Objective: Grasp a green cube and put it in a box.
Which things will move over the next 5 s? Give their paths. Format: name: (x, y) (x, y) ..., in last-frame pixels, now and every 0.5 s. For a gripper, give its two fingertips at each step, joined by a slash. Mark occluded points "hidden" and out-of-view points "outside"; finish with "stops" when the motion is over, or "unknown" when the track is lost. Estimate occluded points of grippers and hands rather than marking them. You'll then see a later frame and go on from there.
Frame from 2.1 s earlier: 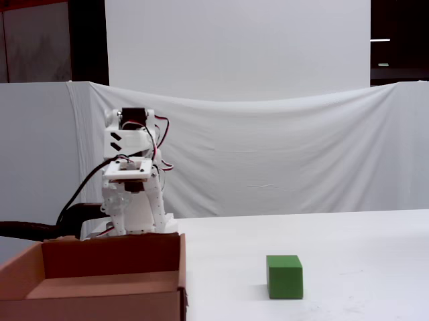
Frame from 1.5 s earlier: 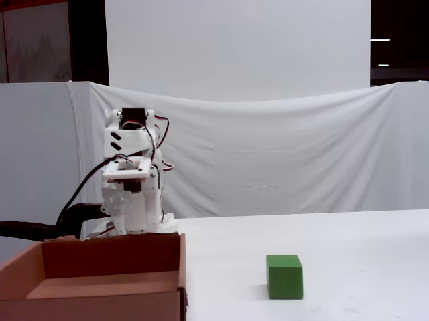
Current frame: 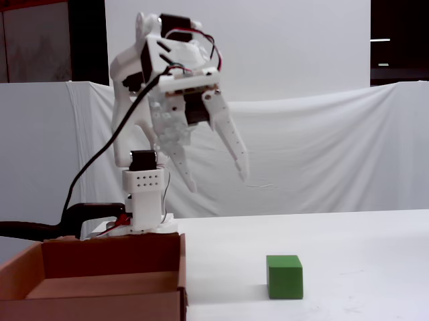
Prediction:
green cube: (284, 277) (284, 277) (284, 277) (284, 277) (284, 277) (278, 259) (269, 229) (196, 193) (123, 230) (122, 270) (120, 278)
white robot gripper: (194, 192)/(245, 181) (232, 226)/(288, 216) (252, 254)/(310, 247) (259, 270)/(313, 266) (263, 277)/(308, 275) (258, 262)/(300, 259) (248, 233)/(291, 229) (175, 198)/(218, 195) (103, 232)/(145, 233) (102, 278)/(146, 278) (102, 261)/(144, 261)

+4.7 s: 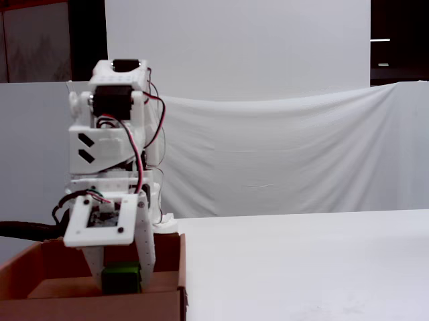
white robot gripper: (102, 290)/(145, 290) (103, 242)/(144, 242) (103, 194)/(143, 193) (109, 204)/(137, 204) (114, 233)/(135, 235) (113, 239)/(141, 241) (114, 239)/(146, 240) (115, 239)/(151, 239) (116, 239)/(155, 239) stops

